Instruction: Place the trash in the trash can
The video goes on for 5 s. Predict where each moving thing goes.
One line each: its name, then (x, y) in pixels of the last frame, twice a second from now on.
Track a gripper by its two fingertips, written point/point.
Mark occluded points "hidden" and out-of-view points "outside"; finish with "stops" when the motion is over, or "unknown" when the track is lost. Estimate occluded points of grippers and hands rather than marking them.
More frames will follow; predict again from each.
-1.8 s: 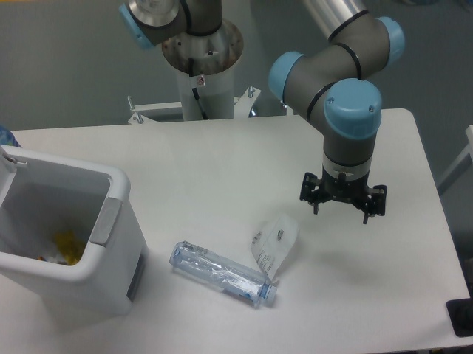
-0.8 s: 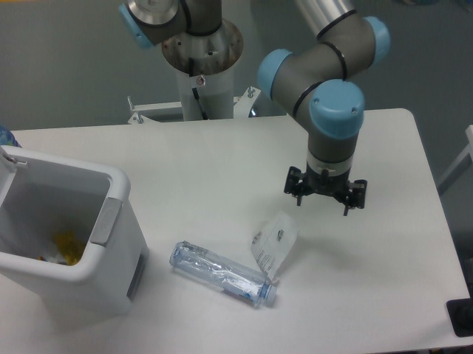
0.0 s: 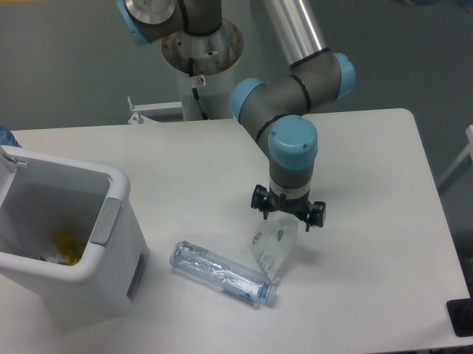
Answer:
white wrapper: (275, 245) (275, 245) (274, 248) (287, 251) (299, 256) (292, 258) (254, 254) (202, 244) (139, 224) (80, 209) (59, 231)
gripper: (305, 227)/(267, 216) (304, 233)/(269, 222) (287, 230)/(287, 230) (293, 230)/(293, 230) (304, 230)/(304, 230) (300, 233)/(300, 233) (255, 219)/(255, 219) (204, 215)/(204, 215) (158, 182)/(158, 182) (85, 174)/(85, 174) (95, 181)/(40, 153)

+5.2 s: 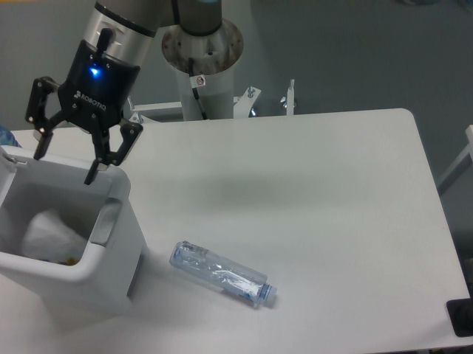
white wrapper: (52, 238) (67, 248) stops
gripper: (98, 181)/(39, 152) (118, 187)/(58, 161) (205, 199)/(145, 190) (266, 243)/(217, 253) (282, 259)/(250, 281) (282, 267)/(259, 297) (293, 275)/(273, 308) (286, 282)/(266, 314) (280, 285)/(261, 313) (276, 292)/(265, 309) (277, 301)/(271, 310)

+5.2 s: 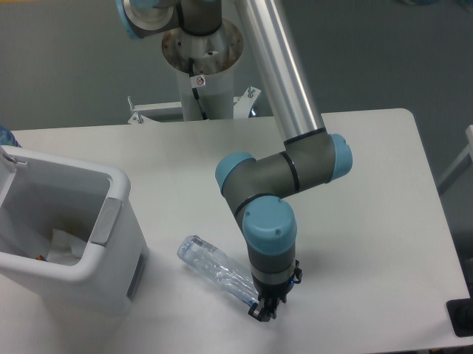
clear plastic bottle: (224, 273) (226, 276) (224, 269) (212, 271) (150, 261) (77, 251) (29, 254) (30, 253) (39, 245) stops
gripper: (280, 303)/(274, 312) (292, 317)/(284, 326) (276, 315)/(264, 322) (264, 326)/(248, 329) (195, 310)/(175, 311) (92, 295)/(69, 294) (21, 294)/outside (35, 296)/outside (96, 283)/(18, 276) (242, 276)/(181, 280) (351, 252)/(302, 258)

